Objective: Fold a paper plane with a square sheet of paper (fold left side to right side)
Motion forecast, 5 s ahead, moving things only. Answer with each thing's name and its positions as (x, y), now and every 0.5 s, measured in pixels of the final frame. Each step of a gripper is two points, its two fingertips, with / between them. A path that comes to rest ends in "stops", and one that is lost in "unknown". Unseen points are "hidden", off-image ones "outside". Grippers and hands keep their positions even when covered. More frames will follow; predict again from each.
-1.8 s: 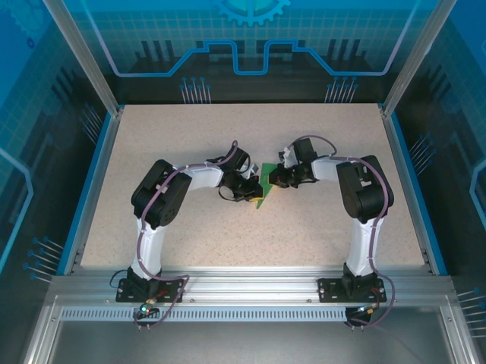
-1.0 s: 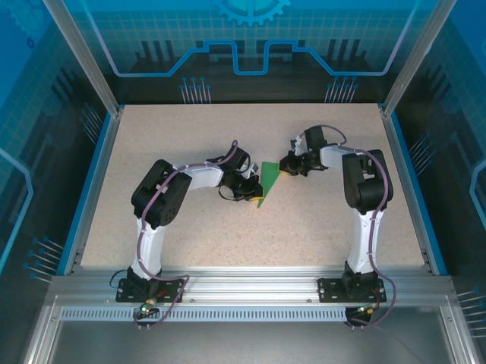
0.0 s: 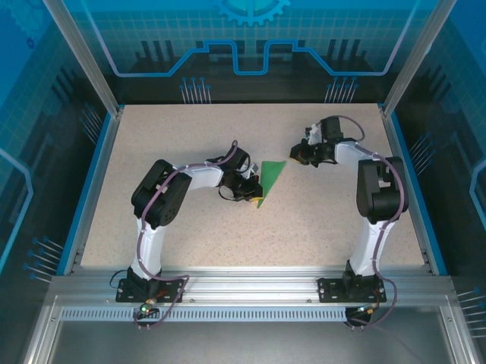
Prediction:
robot's left gripper: (262, 199)/(262, 199) (262, 199)/(262, 199) (263, 193)/(264, 192) (263, 200)/(266, 199) (261, 204)/(264, 203) (260, 206)/(263, 205) (260, 207)/(262, 206) (259, 208)/(261, 207) (258, 208)/(259, 208) (256, 211)/(257, 211) (249, 206)/(254, 205)
robot's right gripper: (289, 157)/(289, 157) (265, 180)/(266, 181) (266, 182)/(266, 182) (266, 182)/(266, 182) (266, 182)/(266, 182) (266, 182)/(267, 182) (266, 182)/(267, 182) (267, 182)/(267, 183) (267, 183)/(267, 183) (267, 184)/(267, 184) (267, 175)/(272, 177)

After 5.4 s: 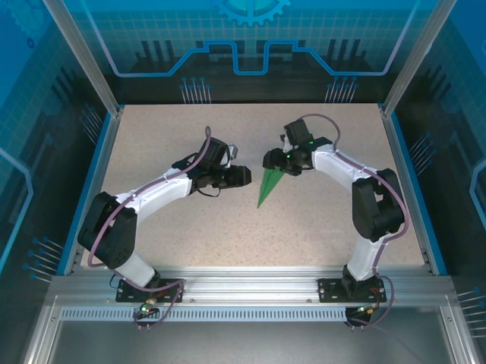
green folded paper: (270, 180) (262, 180) (255, 180) (256, 184) (271, 194) (277, 195) (280, 194) (279, 194) (279, 189) (278, 170) (277, 160)
robot's left gripper: (237, 181)/(249, 179) (229, 178)/(243, 175) (218, 169)/(235, 166) (206, 166)/(226, 161) (205, 166)/(226, 162) (206, 168)/(227, 163) (205, 168)/(228, 163) (205, 168)/(228, 162) (204, 168)/(229, 162) stops
robot's right gripper: (266, 166)/(281, 170) (271, 185)/(278, 187) (265, 174)/(265, 174) (264, 197)/(264, 197) (276, 201)/(277, 201) (287, 197)/(293, 197) (280, 195)/(293, 195) (275, 207)/(287, 206) (279, 205)/(280, 205) (277, 167)/(278, 167) (277, 173)/(281, 173)

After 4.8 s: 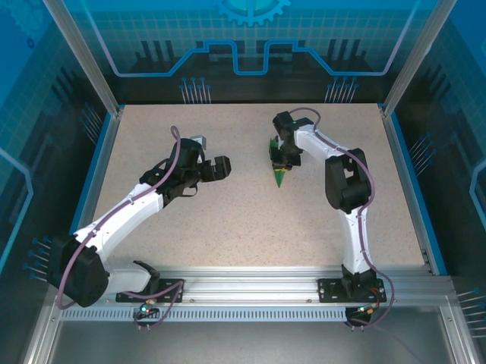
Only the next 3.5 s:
robot's left gripper: (200, 168)/(225, 164) (201, 169)/(226, 165) (200, 169)/(226, 166) (196, 165)/(220, 159) (166, 160)/(192, 152) (154, 170)/(181, 165) (158, 175)/(183, 175) (160, 171)/(185, 171)
robot's right gripper: (277, 170)/(280, 170) (277, 174)/(281, 174) (276, 174)/(281, 174) (277, 171)/(287, 171) (309, 157)/(337, 157) (329, 176)/(356, 179) (315, 175)/(340, 172) (313, 172)/(338, 168)

